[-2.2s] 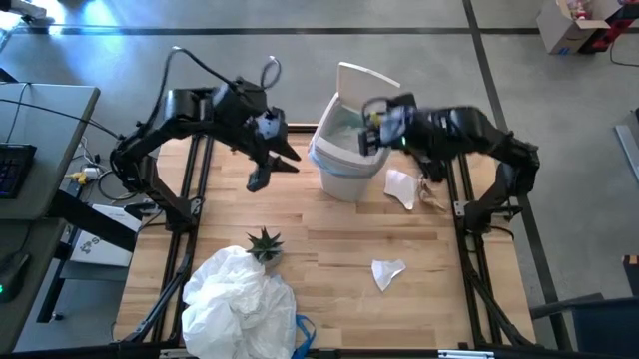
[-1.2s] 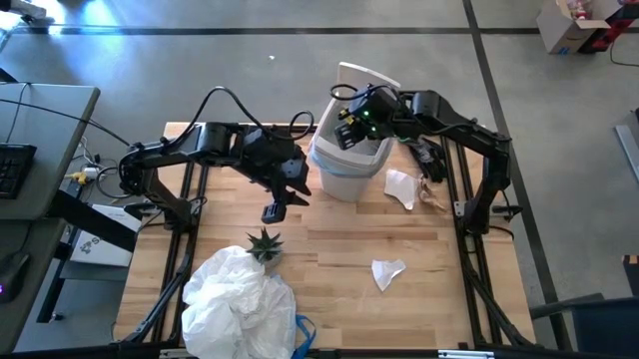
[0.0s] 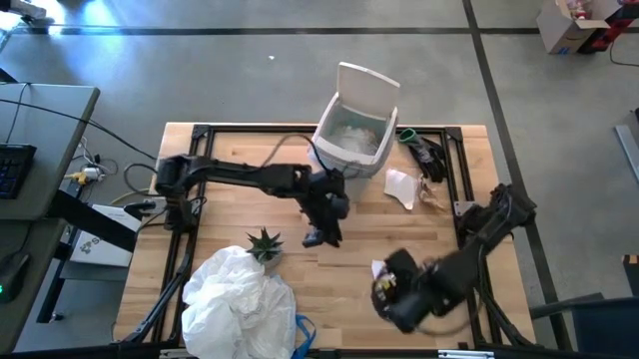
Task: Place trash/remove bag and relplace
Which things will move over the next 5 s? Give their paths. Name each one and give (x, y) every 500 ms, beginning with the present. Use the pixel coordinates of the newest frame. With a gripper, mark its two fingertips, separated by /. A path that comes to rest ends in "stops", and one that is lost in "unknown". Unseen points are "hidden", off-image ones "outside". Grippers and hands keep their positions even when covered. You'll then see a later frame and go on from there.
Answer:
crumpled white tissue: (386, 273) (386, 273) (386, 273) (385, 273) (378, 271) (371, 269) (363, 267) (357, 264) (347, 260) (354, 223) (361, 185)
robot's left gripper: (340, 242)/(338, 247) (362, 262)/(359, 267) (362, 272)/(361, 276) (366, 268)/(365, 273) (362, 276)/(361, 280) (359, 273)/(359, 278) (353, 277)/(353, 282) (351, 276)/(351, 281) (332, 251)/(331, 257) (309, 215)/(308, 222) (304, 205)/(303, 213)
robot's right gripper: (387, 288)/(398, 282) (386, 306)/(397, 305) (377, 271)/(387, 269) (387, 275)/(397, 273) (383, 275)/(392, 273) (372, 260)/(380, 259) (362, 252)/(368, 251) (363, 253)/(363, 253) (352, 246)/(352, 246) (347, 198)/(347, 198) (360, 121)/(360, 121)

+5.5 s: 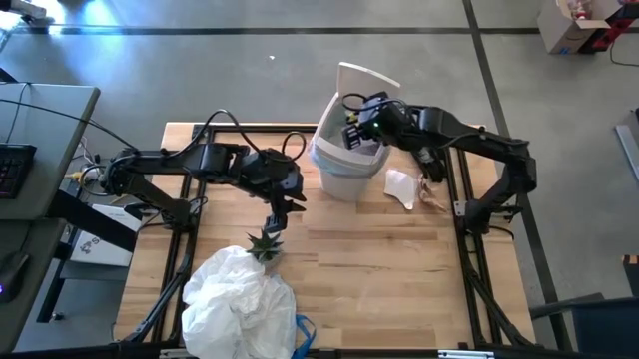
robot's left gripper: (305, 201)/(305, 208) (305, 205)/(304, 212) (319, 235)/(317, 241) (324, 269)/(322, 275) (335, 297)/(331, 303) (344, 298)/(341, 304) (339, 299)/(337, 303) (338, 290)/(338, 290) (344, 241)/(344, 241) (336, 148)/(336, 148) (356, 119)/(356, 119)
robot's right gripper: (358, 121)/(359, 121) (349, 124)/(361, 119) (346, 173)/(356, 161) (365, 224)/(372, 212) (368, 224)/(377, 212) (369, 225)/(377, 212) (369, 225)/(377, 213) (369, 225)/(377, 213) (369, 219)/(378, 208) (375, 254)/(383, 243) (378, 301)/(387, 291)

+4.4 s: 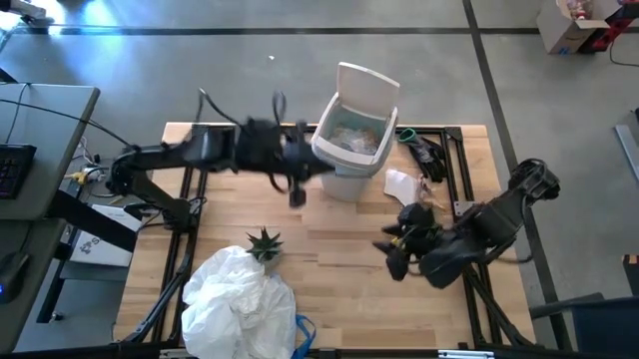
robot's left gripper: (335, 168)/(335, 168) (352, 118)/(352, 118) (360, 118)/(361, 121) (356, 116)/(357, 126) (327, 108)/(326, 119) (316, 113)/(316, 124) (314, 115)/(313, 126) (300, 129)/(299, 140) (289, 149)/(288, 160) (289, 152)/(289, 163) (288, 136)/(290, 147)
robot's right gripper: (373, 242)/(382, 230) (376, 294)/(385, 284) (379, 320)/(388, 311) (379, 320)/(388, 312) (372, 326)/(385, 314) (366, 326)/(376, 318) (370, 323)/(370, 322) (368, 262)/(368, 262) (360, 176)/(360, 176) (354, 134)/(356, 133) (351, 137)/(360, 132)

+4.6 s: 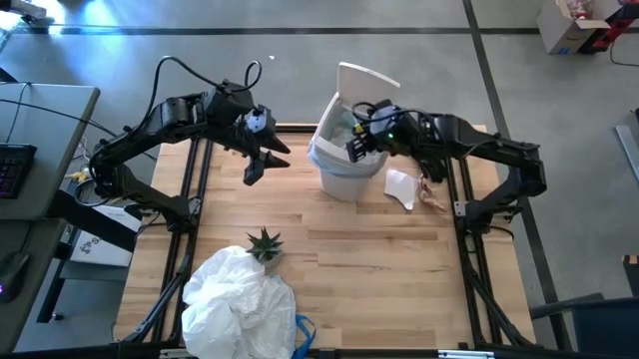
robot's left gripper: (289, 152)/(289, 163) (290, 132)/(293, 142) (316, 119)/(321, 125) (309, 102)/(315, 109) (295, 99)/(299, 101) (310, 114)/(310, 114) (317, 129)/(317, 129) (300, 136)/(300, 136) (274, 120)/(274, 120) (271, 117)/(271, 117) (266, 117)/(266, 117)
robot's right gripper: (354, 133)/(357, 131) (352, 140)/(361, 135) (373, 171)/(383, 166) (395, 186)/(405, 183) (401, 189)/(407, 190) (403, 178)/(403, 178) (388, 161)/(388, 161) (379, 167)/(379, 167) (381, 184)/(381, 184) (398, 160)/(398, 160) (396, 141)/(396, 141)

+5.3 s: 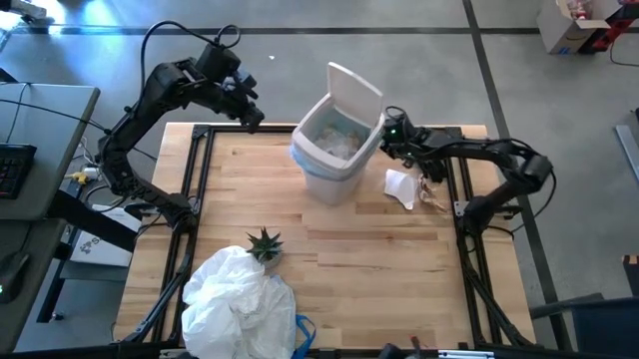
white trash bin with lid: (337, 141) (311, 157) (299, 167) (293, 175) stops
robot's left gripper: (262, 117)/(262, 117) (261, 118)/(261, 118) (261, 117)/(261, 117) (253, 116)/(253, 116) (243, 121)/(243, 121) (245, 136)/(245, 136) stops
robot's right gripper: (379, 147)/(379, 147) (344, 146)/(344, 146) (314, 144)/(314, 144) (325, 136)/(325, 136) (369, 141)/(369, 141) (373, 127)/(373, 127) (358, 131)/(358, 131) (366, 156)/(366, 156) (368, 142)/(368, 142) (371, 135)/(372, 135) (366, 136)/(378, 137)

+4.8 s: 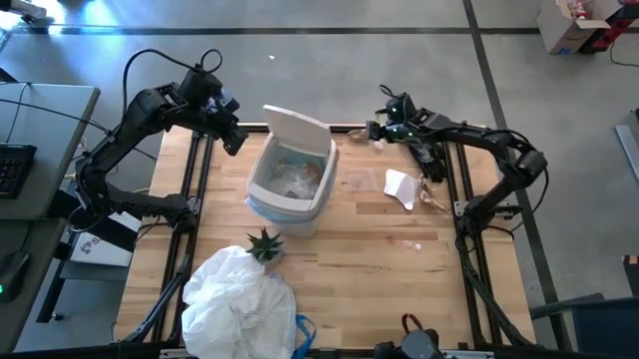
crumpled brown wrapper: (359, 136) (359, 136) (359, 137) (361, 140) (368, 153) (347, 164) (307, 176) (309, 177) stops
robot's left gripper: (247, 135)/(247, 135) (246, 136)/(246, 136) (245, 138)/(245, 138) (245, 138)/(245, 138) (245, 138)/(245, 138) (245, 145)/(245, 145) (254, 154)/(254, 154) (259, 155)/(259, 155) (251, 152)/(251, 152) (235, 174)/(235, 174) (266, 189)/(266, 189)
robot's right gripper: (368, 134)/(377, 136) (361, 136)/(370, 137) (359, 137)/(369, 139) (358, 141)/(359, 141) (374, 141)/(374, 141) (357, 170)/(357, 170) (308, 167)/(308, 167) (305, 169)/(311, 162) (307, 183)/(316, 170) (366, 209)/(373, 199) (382, 226)/(390, 217)

